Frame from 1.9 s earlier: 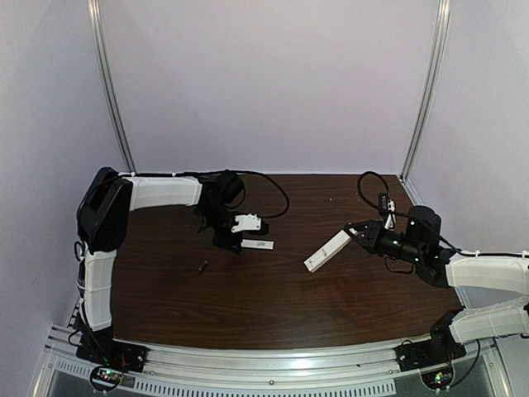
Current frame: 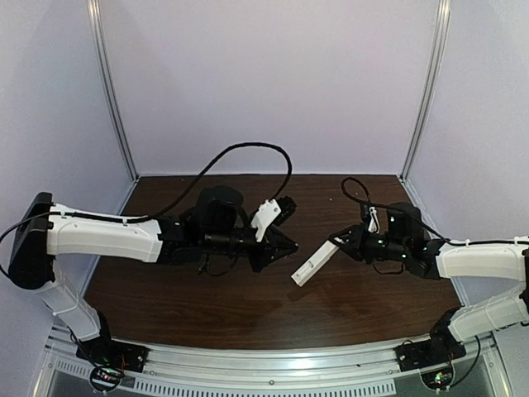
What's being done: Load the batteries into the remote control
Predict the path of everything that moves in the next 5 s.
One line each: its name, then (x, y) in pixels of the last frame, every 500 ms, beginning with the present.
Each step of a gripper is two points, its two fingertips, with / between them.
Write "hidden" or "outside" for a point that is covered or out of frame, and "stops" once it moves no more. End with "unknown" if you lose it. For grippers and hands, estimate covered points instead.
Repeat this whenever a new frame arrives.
white remote control: (317, 261) (315, 259) (314, 258) (314, 258) (314, 257) (315, 257) (318, 258) (320, 255) (321, 252) (323, 251) (325, 250)
purple battery: (295, 246) (301, 257) (305, 263) (304, 263) (303, 262) (303, 261) hidden hidden (244, 263) stops
left gripper: (298, 249)/(298, 245) (305, 259)/(304, 255) (309, 265)/(308, 261) (308, 265)/(308, 261) (306, 264)/(306, 260) (303, 266)/(303, 259) (295, 273)/(298, 260) (266, 270)/(269, 259) (238, 267)/(240, 259) stops
right gripper: (329, 238)/(336, 245) (327, 237)/(335, 244) (327, 236)/(334, 243) (327, 236)/(334, 243) (328, 236)/(334, 243) (329, 237)/(335, 244) (331, 238)/(337, 245) (333, 235)/(340, 242) (335, 232)/(342, 239) (338, 231)/(344, 238) (340, 230)/(346, 238)

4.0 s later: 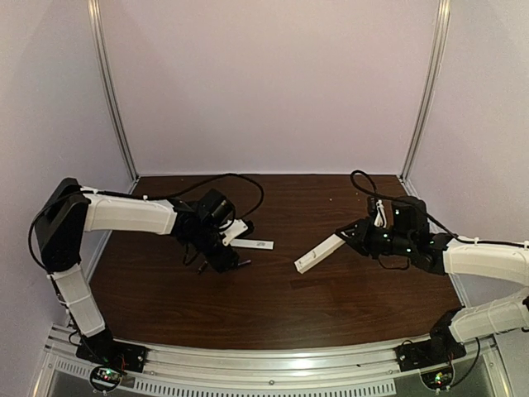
white remote control: (322, 251) (323, 251) (325, 250) (327, 249) (329, 248) (331, 247) (333, 246) (335, 245) (337, 245) stops
right gripper: (336, 232)/(342, 239) (338, 231)/(344, 238) (340, 230)/(346, 237) (342, 229)/(348, 237) (344, 229)/(350, 236) (346, 228)/(352, 235) (348, 227)/(354, 234) (350, 226)/(356, 234) (352, 225)/(358, 233) stops

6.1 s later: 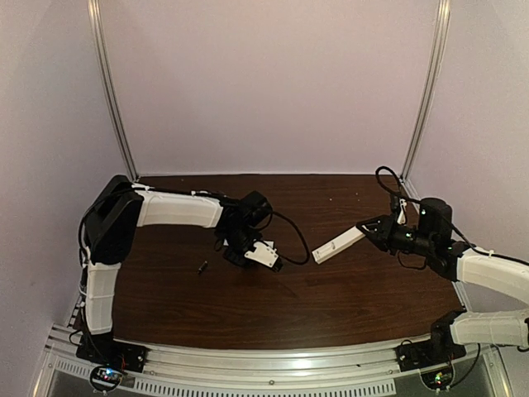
white remote control: (341, 243) (341, 243) (337, 249) (321, 259) (309, 265) stops
purple battery: hidden hidden (268, 209) (283, 236) (298, 261) (298, 268) (298, 269) (298, 269) (295, 270) (293, 272) (292, 274)
left gripper: (247, 267)/(248, 261) (256, 273)/(258, 269) (266, 239)/(267, 235) (285, 238)/(285, 234) (299, 263)/(299, 259) (301, 270)/(301, 266) (300, 271)/(300, 267) (300, 270)/(300, 266) (296, 276)/(298, 267) (293, 276)/(287, 259) (289, 265)/(286, 255)
right gripper: (356, 225)/(363, 232) (357, 225)/(363, 232) (351, 229)/(358, 237) (334, 238)/(341, 244) (320, 242)/(327, 248) (317, 241)/(325, 248) stops

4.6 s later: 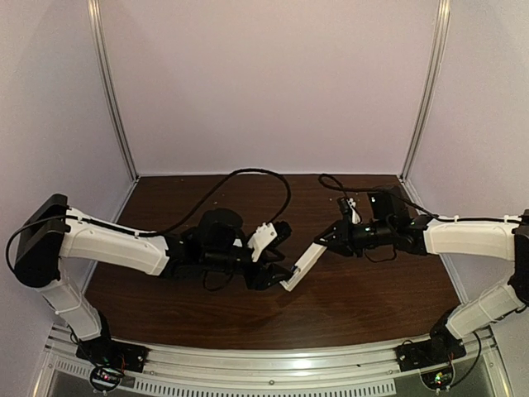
white remote control: (305, 264) (305, 265) (304, 263) (301, 262) (300, 262) (301, 262) (301, 262) (301, 260) (303, 256) stops
left gripper: (293, 275)/(285, 257) (288, 263)/(286, 255) (291, 265)/(291, 263) (294, 268)/(294, 265) (296, 267)/(296, 264) (295, 267)/(295, 264) (295, 267)/(295, 263) (295, 266)/(294, 263) (293, 268)/(293, 264) (290, 269)/(290, 265) (285, 262)/(279, 251)
right gripper: (314, 240)/(322, 246) (313, 240)/(321, 246) (312, 239)/(319, 244) (309, 237)/(317, 242) (308, 237)/(316, 242) (308, 237)/(316, 242) (308, 236)/(316, 242) (309, 234)/(317, 240) (311, 231)/(319, 236) stops

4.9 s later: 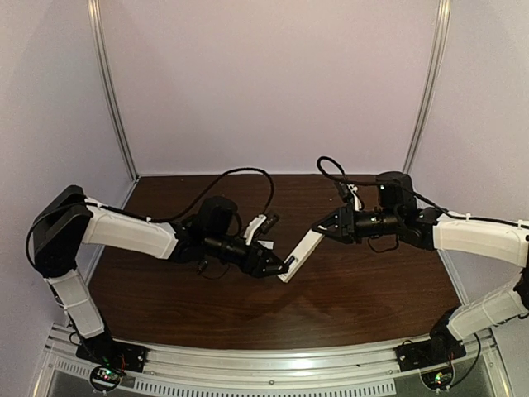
white remote control: (302, 254) (302, 250) (301, 248) (300, 245) (298, 242) (298, 243) (302, 245) (306, 245) (305, 244) (303, 248) (299, 253)
purple battery: (288, 264) (287, 259) (286, 256) (286, 253) (285, 251) (284, 251) (289, 254) (292, 255) (291, 254) (289, 257) (286, 261)
black battery: (203, 267) (203, 267) (203, 267) (203, 267) (203, 267) (203, 267) (203, 267) (203, 267) (201, 269) (215, 261) (243, 256)
left gripper: (288, 270)/(288, 265) (295, 266)/(282, 246) (296, 266)/(286, 251) (295, 263)/(288, 253) (293, 261)/(287, 251) (290, 261)/(280, 249) (244, 266)/(240, 249) (203, 271)/(209, 254) (201, 275)/(205, 266) (215, 266)/(218, 259) (243, 261)/(245, 255)
right gripper: (312, 227)/(319, 233) (312, 225)/(319, 230) (312, 223)/(319, 229) (310, 223)/(318, 231) (307, 226)/(316, 235) (306, 228)/(314, 236) (311, 230)/(318, 238) (315, 231)/(322, 239) (315, 230)/(322, 237) (314, 234)/(320, 242) (311, 239)/(318, 247)

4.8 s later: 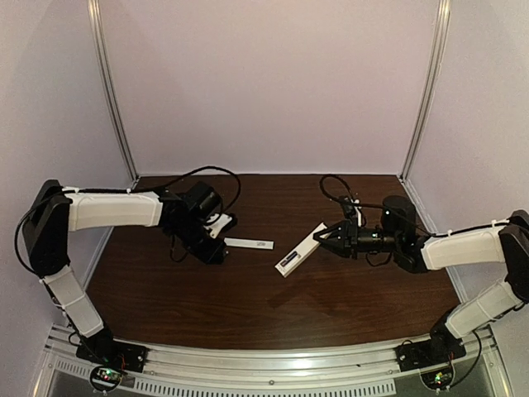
white remote control: (302, 250) (297, 256) (297, 255) (294, 261) (292, 262) (292, 262) (292, 262) (291, 259) (289, 260) stops
purple battery: (288, 259) (284, 264) (282, 261) (279, 267) (278, 267) (278, 267) (278, 267) (277, 265) (275, 268) (273, 271) (273, 274)
black battery: (223, 256) (265, 256) (269, 268) (272, 272) (276, 271) (277, 271) (277, 270) (275, 271) (274, 275) (274, 278) (274, 280)
left gripper: (222, 261)/(225, 255) (267, 260)/(268, 255) (270, 271)/(270, 266) (272, 275)/(273, 270) (275, 276)/(276, 270) (276, 277)/(277, 270) (276, 276)/(277, 263) (267, 262)/(263, 251) (267, 275)/(264, 258) (267, 288)/(265, 265) (269, 289)/(268, 268)
right gripper: (313, 236)/(320, 244) (308, 242)/(315, 251) (308, 242)/(314, 251) (304, 249)/(311, 258) (303, 249)/(310, 258) (303, 250)/(309, 259) (303, 250)/(309, 259) (303, 246)/(310, 256) (301, 246)/(308, 255) stops

